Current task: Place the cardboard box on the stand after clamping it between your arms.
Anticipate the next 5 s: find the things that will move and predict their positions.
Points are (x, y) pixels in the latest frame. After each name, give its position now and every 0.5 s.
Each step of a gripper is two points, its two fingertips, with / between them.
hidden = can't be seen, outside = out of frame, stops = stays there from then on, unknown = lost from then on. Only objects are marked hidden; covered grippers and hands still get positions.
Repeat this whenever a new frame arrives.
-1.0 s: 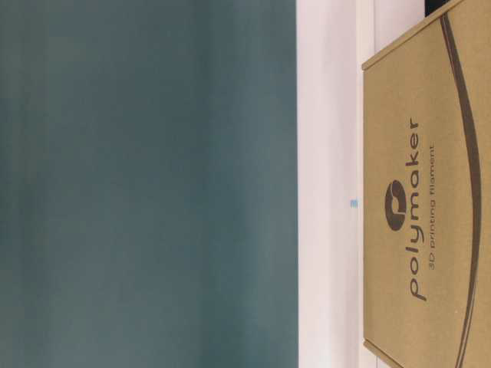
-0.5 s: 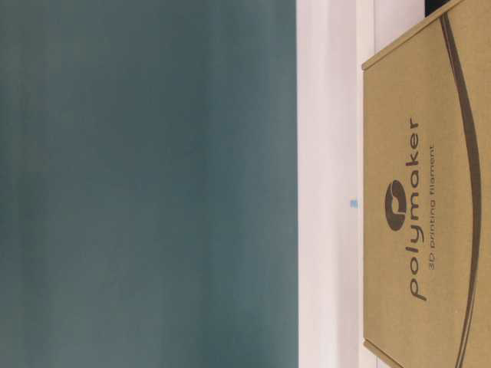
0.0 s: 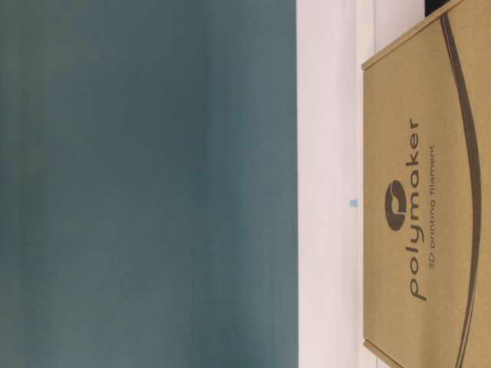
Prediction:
brown cardboard box: (439, 201) (439, 201) (439, 201) (439, 206) (439, 209) (404, 205) (346, 202) (290, 198) (288, 201) (284, 207) (289, 208)
left gripper: outside outside outside outside outside outside outside (273, 348)/(284, 366) (281, 329)/(290, 343) (286, 322)/(295, 334) (288, 318)/(297, 331)
right gripper: outside outside (456, 9)/(472, 0) (459, 34)/(474, 22) (459, 50)/(475, 36) (417, 49)/(431, 35) (346, 50)/(360, 33) (278, 51)/(290, 33) (290, 70)/(302, 53) (289, 86)/(301, 72) (294, 91)/(306, 78)

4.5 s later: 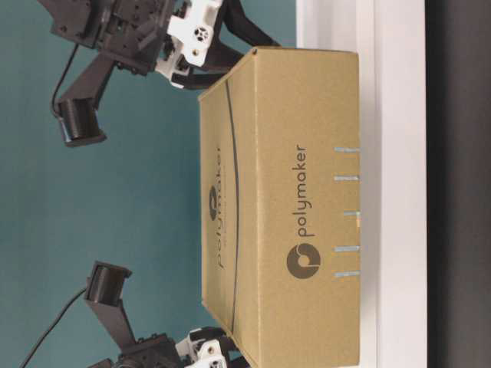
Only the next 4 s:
brown cardboard box: (284, 207) (289, 208) (294, 209) (294, 210) (287, 211) (289, 213) (306, 215) stops
left gripper: (285, 322)/(295, 334) (288, 318)/(297, 331) (290, 315)/(299, 327) (290, 313)/(299, 325) (285, 313)/(294, 325) (280, 318)/(292, 331) (276, 329)/(292, 341) (239, 349)/(259, 360) (147, 331)/(163, 345)
right gripper: (288, 86)/(301, 72) (294, 91)/(305, 77) (299, 95)/(310, 83) (300, 100)/(311, 87) (293, 102)/(304, 90) (284, 100)/(297, 88) (274, 94)/(289, 83) (241, 77)/(260, 71) (172, 77)/(181, 72)

